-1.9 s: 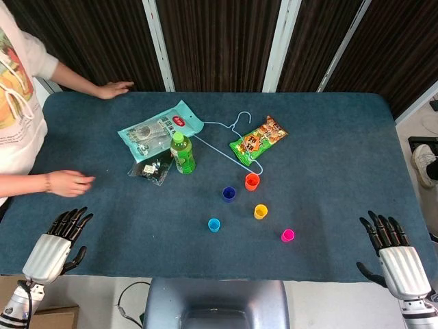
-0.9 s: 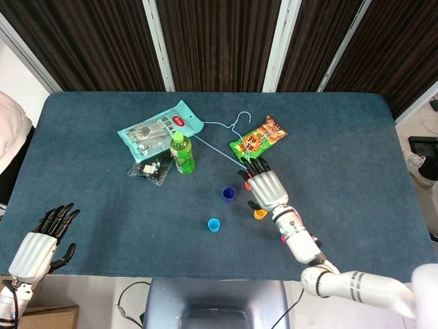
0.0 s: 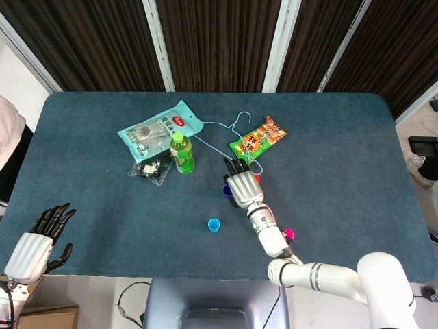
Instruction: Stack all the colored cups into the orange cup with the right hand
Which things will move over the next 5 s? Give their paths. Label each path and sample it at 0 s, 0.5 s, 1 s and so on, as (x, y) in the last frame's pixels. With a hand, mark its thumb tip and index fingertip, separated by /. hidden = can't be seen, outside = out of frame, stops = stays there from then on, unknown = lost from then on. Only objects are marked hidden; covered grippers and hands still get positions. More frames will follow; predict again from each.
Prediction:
dark blue cup: (229, 192) (253, 173) (253, 178) (253, 180) (253, 181) (253, 181) (253, 181) (253, 181) hidden hidden hidden
yellow cup: hidden (260, 212) (260, 212) (260, 212) (260, 212) (260, 210) (256, 175) (254, 178) stops
left robot hand: (71, 244)/(75, 210) (74, 245)/(80, 212) (75, 245)/(81, 212) (77, 246)/(84, 213) (78, 246)/(85, 213) (76, 246)/(83, 213) (76, 246)/(83, 213) (75, 245)/(81, 212) (74, 245)/(79, 212) (71, 246)/(77, 212) (70, 245)/(75, 211)
right robot hand: (230, 197)/(225, 178) (253, 180)/(251, 164) (255, 186)/(249, 163) (262, 209)/(252, 184) (264, 220)/(255, 198) (261, 217)/(255, 200) (256, 182)/(253, 166) (254, 184)/(251, 167) (237, 209)/(223, 176) (220, 236)/(203, 210) (217, 233)/(206, 213)

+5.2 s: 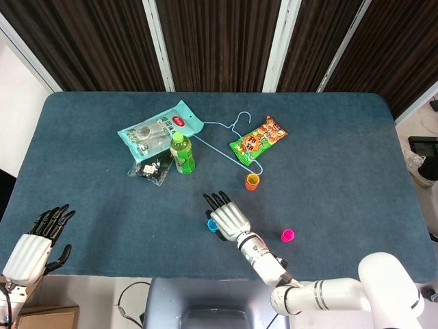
light blue cup: (214, 225) (219, 204) (246, 179) (254, 177) (254, 179) (253, 180) (253, 180) (253, 180) (253, 180) (253, 180) hidden
pink cup: (287, 236) (287, 236) hidden hidden hidden hidden (287, 236) (285, 230) (273, 199) (259, 177) (254, 178)
right robot hand: (216, 231)/(207, 214) (221, 211)/(216, 193) (246, 186)/(244, 169) (255, 184)/(253, 167) (258, 205)/(249, 180) (266, 233)/(248, 200) (289, 245)/(274, 221) (286, 235)/(278, 218) (273, 206)/(270, 189) (259, 184)/(257, 167) (255, 182)/(250, 160)

